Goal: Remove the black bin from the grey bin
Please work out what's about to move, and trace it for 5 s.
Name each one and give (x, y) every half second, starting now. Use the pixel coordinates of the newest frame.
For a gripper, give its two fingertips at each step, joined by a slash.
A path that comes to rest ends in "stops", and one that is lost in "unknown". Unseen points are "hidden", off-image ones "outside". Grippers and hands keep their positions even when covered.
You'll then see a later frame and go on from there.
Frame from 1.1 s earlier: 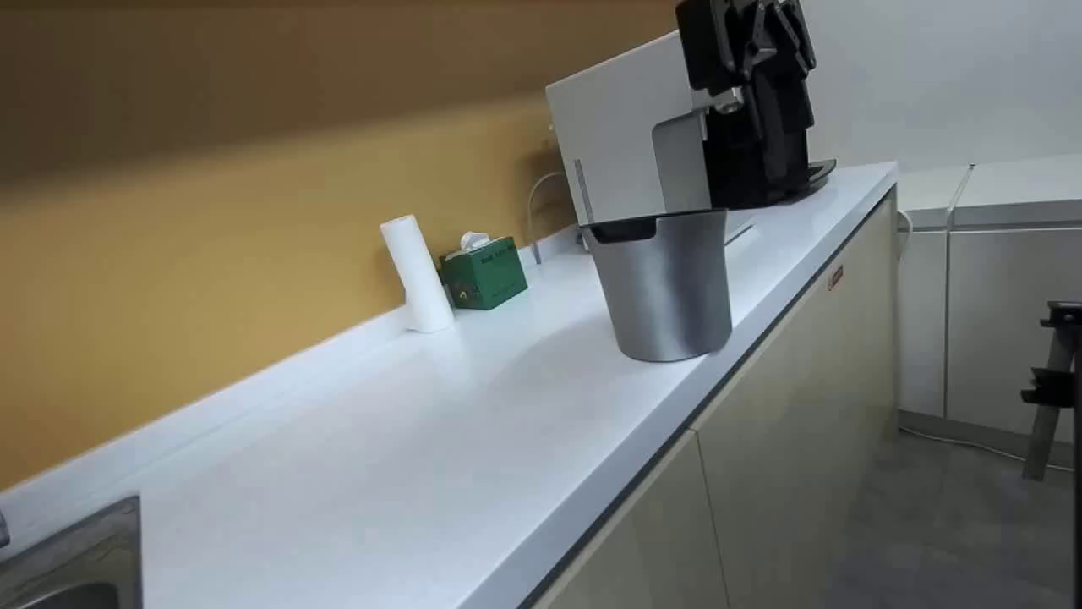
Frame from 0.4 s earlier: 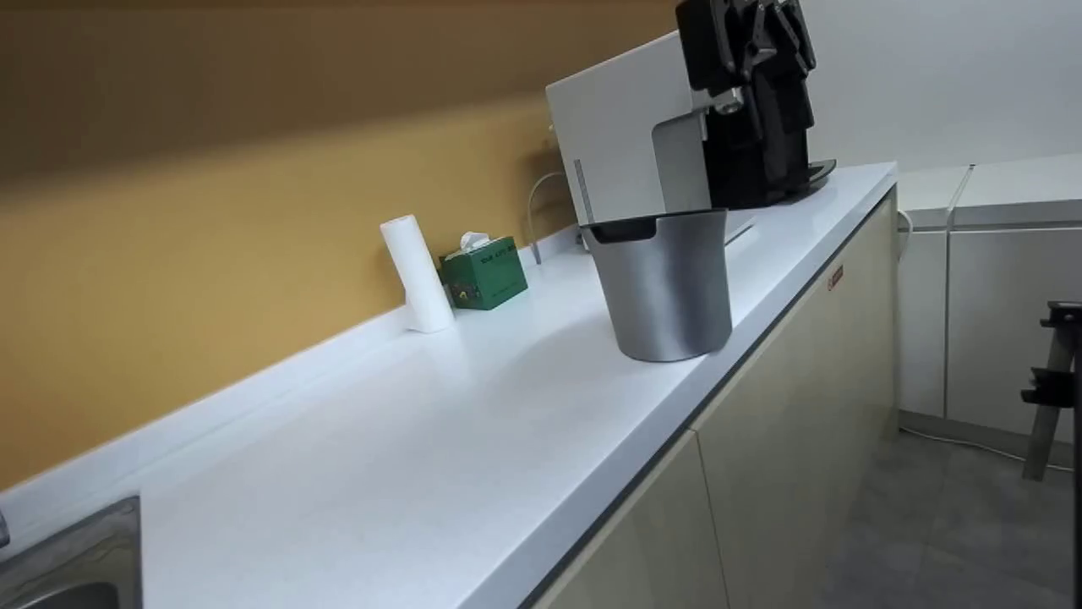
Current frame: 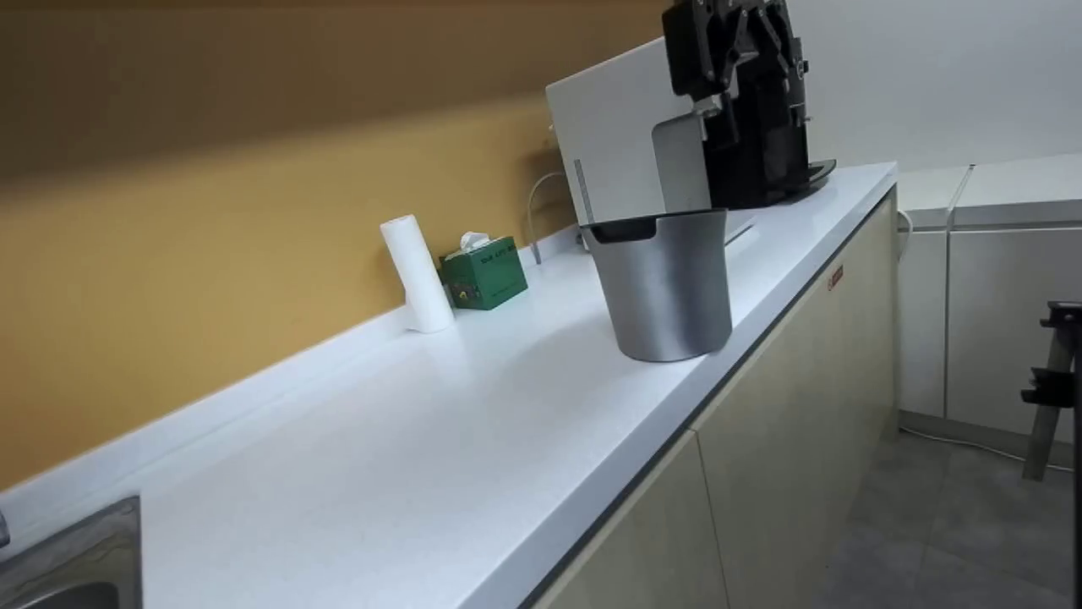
gripper: (774, 129)/(724, 147) (731, 105)/(677, 136) (715, 121)/(662, 153) (695, 162)/(639, 189) (689, 195)/(635, 215) (694, 208)/(649, 229) (682, 216)/(645, 236) (665, 234)/(631, 253) (662, 247)/(633, 265) (656, 254)/(644, 261) (656, 255)/(652, 258)

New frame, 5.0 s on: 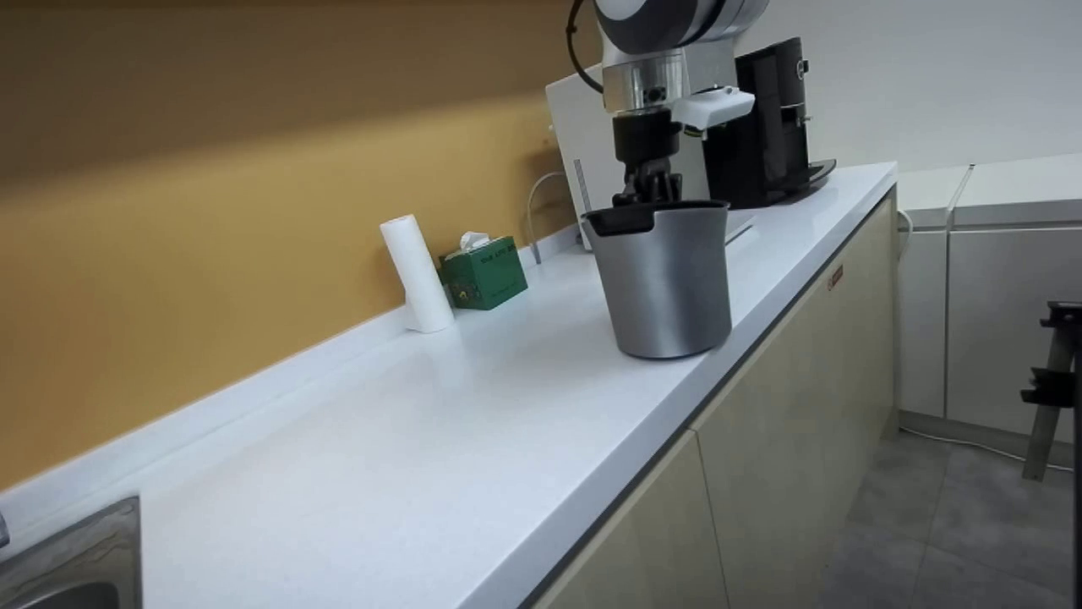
black bin: (663, 276) (655, 246) (633, 184) (619, 132) (642, 109) (684, 118) (705, 146) (711, 173) (712, 199) (717, 220) (716, 230)
gripper: (656, 255)/(652, 258) (644, 233)/(641, 236) (622, 175)/(619, 178) (613, 112)/(609, 115) (646, 95)/(641, 97) (690, 103)/(685, 106) (715, 133)/(710, 135) (723, 161)/(717, 163) (723, 182)/(718, 184) (732, 199)/(727, 201) (731, 205)/(725, 207)

